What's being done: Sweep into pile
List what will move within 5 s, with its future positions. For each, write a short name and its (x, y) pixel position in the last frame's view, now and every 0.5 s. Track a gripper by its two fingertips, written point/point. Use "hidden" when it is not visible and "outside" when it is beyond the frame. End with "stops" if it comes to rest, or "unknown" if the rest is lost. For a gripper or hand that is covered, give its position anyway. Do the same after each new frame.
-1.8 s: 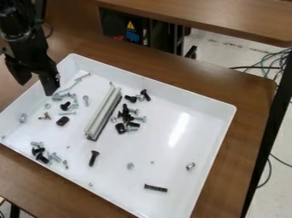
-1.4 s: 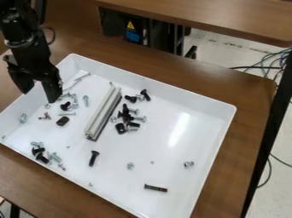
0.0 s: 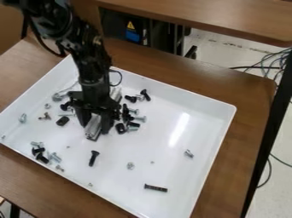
aluminum extrusion bar: (104, 113) (101, 105) (133, 96) (179, 120) (204, 138) (192, 129) (146, 112) (95, 96) (76, 87) (105, 83) (141, 113)
black T-nut: (63, 121) (63, 121) (63, 121) (63, 121) (63, 121) (63, 121) (63, 121) (63, 121) (63, 125) (63, 133) (63, 133)
black T-nut: (120, 128) (120, 128) (120, 128) (120, 128) (120, 128) (120, 128) (119, 129) (97, 126) (83, 125) stops
short silver screw: (189, 154) (187, 158) (188, 162) (188, 161) (187, 162) (175, 154) (130, 135) (106, 130) (92, 127) stops
short black bolt: (65, 106) (65, 106) (65, 106) (65, 106) (65, 106) (65, 106) (65, 106) (45, 110) (30, 114) (26, 119) (26, 119)
short black bolt: (131, 99) (131, 99) hidden hidden (131, 99) (131, 99) hidden hidden hidden (53, 95) (53, 95)
short black bolt: (146, 95) (146, 95) hidden hidden (146, 95) (146, 95) hidden hidden hidden (58, 86) (58, 86)
short black bolt: (133, 124) (133, 124) (133, 124) (133, 124) (133, 124) (133, 124) hidden hidden (46, 112) (44, 120) (56, 116)
short black bolt: (125, 111) (125, 111) hidden hidden (125, 111) (125, 111) hidden hidden hidden (45, 103) (45, 103)
black countersunk bolt: (125, 116) (125, 116) hidden hidden (125, 116) (125, 116) hidden hidden hidden (41, 113) (41, 113)
robot gripper: (84, 127)/(104, 134) (82, 118)/(99, 127) (109, 112)/(126, 124) (158, 135)/(176, 146) (186, 153)/(205, 161) (175, 143)/(192, 152) (127, 125)/(148, 132) (79, 112)/(98, 115) (60, 104)/(79, 106) (88, 99)/(105, 106) (126, 132)/(144, 135)

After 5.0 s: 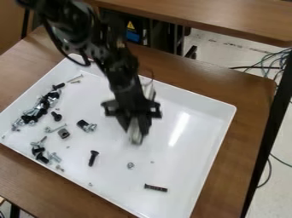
aluminum extrusion bar: (141, 113) (124, 130) (80, 127) (50, 119) (80, 104) (128, 126) (115, 135) (87, 134) (58, 134) (39, 123) (56, 100)
long black screw: (156, 188) (156, 188) (156, 188) (156, 188) (156, 188) (156, 188) (127, 180) (90, 170) (54, 160) (40, 152) (36, 151)
black countersunk bolt: (94, 158) (94, 158) (70, 157) (60, 154) (60, 152) (60, 152) hidden hidden hidden hidden (24, 132)
black T-nut: (63, 133) (63, 133) hidden hidden (30, 129) (30, 129) hidden hidden hidden hidden (28, 127)
black T-nut: (83, 125) (83, 125) hidden hidden (52, 108) (52, 108) hidden hidden hidden (52, 108) (52, 108)
silver hex nut: (130, 166) (130, 168) (130, 168) (130, 168) (130, 168) (130, 168) hidden hidden hidden hidden (37, 129)
short silver screw: (92, 127) hidden hidden hidden (46, 118) (46, 118) hidden hidden hidden hidden (37, 120)
short black bolt: (26, 119) (26, 119) (26, 118) (19, 120) (17, 120) (17, 120) (17, 120) (17, 120) (17, 120) hidden (17, 120)
short black bolt: (56, 116) (59, 114) hidden hidden (37, 113) (37, 113) hidden hidden hidden hidden (39, 112)
black countersunk bolt: (41, 113) (41, 113) hidden hidden (43, 107) (43, 107) hidden hidden hidden hidden (43, 107)
short black bolt: (38, 151) (38, 151) (34, 151) (21, 144) (18, 142) (18, 142) (18, 142) (18, 142) (18, 142) (8, 138) (5, 137)
short black bolt: (42, 158) (42, 158) (39, 156) (37, 155) (37, 155) (37, 155) (35, 154) (31, 152) (27, 151) (18, 146) (16, 145)
silver bolt: (55, 157) (55, 157) (50, 158) (49, 158) (49, 158) (49, 158) hidden hidden hidden hidden (20, 137)
robot gripper: (126, 132)/(144, 135) (107, 144)/(123, 153) (61, 139)/(77, 148) (28, 129)/(44, 140) (58, 115)/(74, 126) (106, 139)/(122, 149) (93, 148)/(110, 158) (64, 147)/(81, 158) (36, 146)/(52, 157) (16, 132)/(34, 145) (35, 112)/(55, 121)

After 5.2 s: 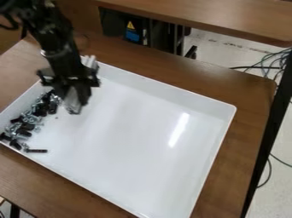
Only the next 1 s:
aluminum extrusion bar: (81, 85) (108, 103) (116, 113)
robot gripper: (63, 100)/(83, 105) (93, 119)/(113, 122) (95, 124)/(121, 127)

